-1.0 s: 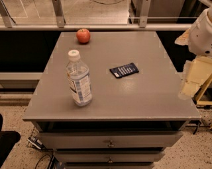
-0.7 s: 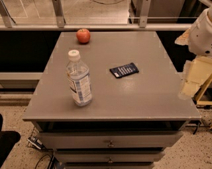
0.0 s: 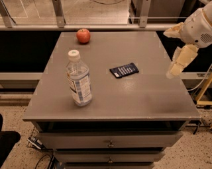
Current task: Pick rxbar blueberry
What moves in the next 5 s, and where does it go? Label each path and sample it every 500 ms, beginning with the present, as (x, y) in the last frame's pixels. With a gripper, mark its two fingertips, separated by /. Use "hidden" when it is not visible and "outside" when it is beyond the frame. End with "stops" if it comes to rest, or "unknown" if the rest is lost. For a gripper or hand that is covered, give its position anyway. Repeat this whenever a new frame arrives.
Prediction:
dark blue RXBAR snack bar: (124, 70) (124, 70) (124, 70) (124, 70) (124, 70) (124, 70) (124, 70) (124, 70) (124, 70) (125, 70) (126, 66)
robot gripper: (169, 77)/(164, 33) (158, 73)/(156, 36) (153, 73)/(151, 40) (148, 74)/(145, 42) (140, 77)/(136, 46) (132, 80)/(128, 50) (130, 82)/(124, 55) (129, 81)/(122, 58) (127, 78)/(122, 60) (124, 75)/(122, 64) (125, 71)/(123, 60)

